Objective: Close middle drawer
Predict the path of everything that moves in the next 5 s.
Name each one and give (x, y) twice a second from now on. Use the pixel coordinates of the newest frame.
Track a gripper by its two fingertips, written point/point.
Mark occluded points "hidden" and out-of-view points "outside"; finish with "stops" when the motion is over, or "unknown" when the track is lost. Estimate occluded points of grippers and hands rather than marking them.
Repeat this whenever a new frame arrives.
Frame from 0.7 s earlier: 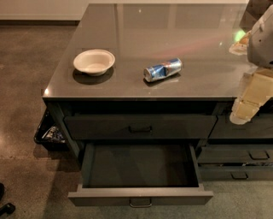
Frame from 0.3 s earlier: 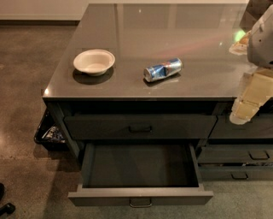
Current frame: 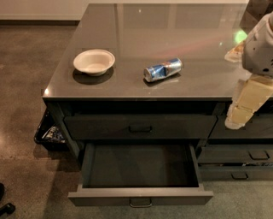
robot gripper: (226, 58)/(231, 126) (212, 85)/(219, 146) (204, 100)/(210, 159) (194, 118)/(199, 177) (177, 147)/(180, 204) (167, 166)/(170, 217) (165, 174)/(169, 217) (162, 185)/(166, 217) (156, 194)/(160, 217) (151, 201)/(155, 217) (152, 200)/(155, 217)

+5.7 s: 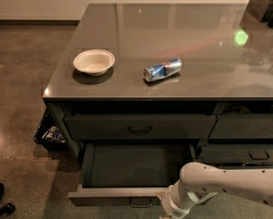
dark gray drawer with metal handle: (140, 175) (140, 175) (140, 175) (140, 174) (140, 171) (140, 168) (140, 166) (140, 163) (139, 154) stops
robot gripper: (157, 194)/(158, 217) (156, 198)/(158, 217) (157, 203)/(160, 217) (158, 205)/(160, 217) (158, 198)/(158, 217) (158, 191)/(155, 217) (158, 187)/(154, 217) (156, 179)/(152, 217) (150, 166)/(145, 207) (150, 164)/(146, 203) (151, 157)/(147, 191)

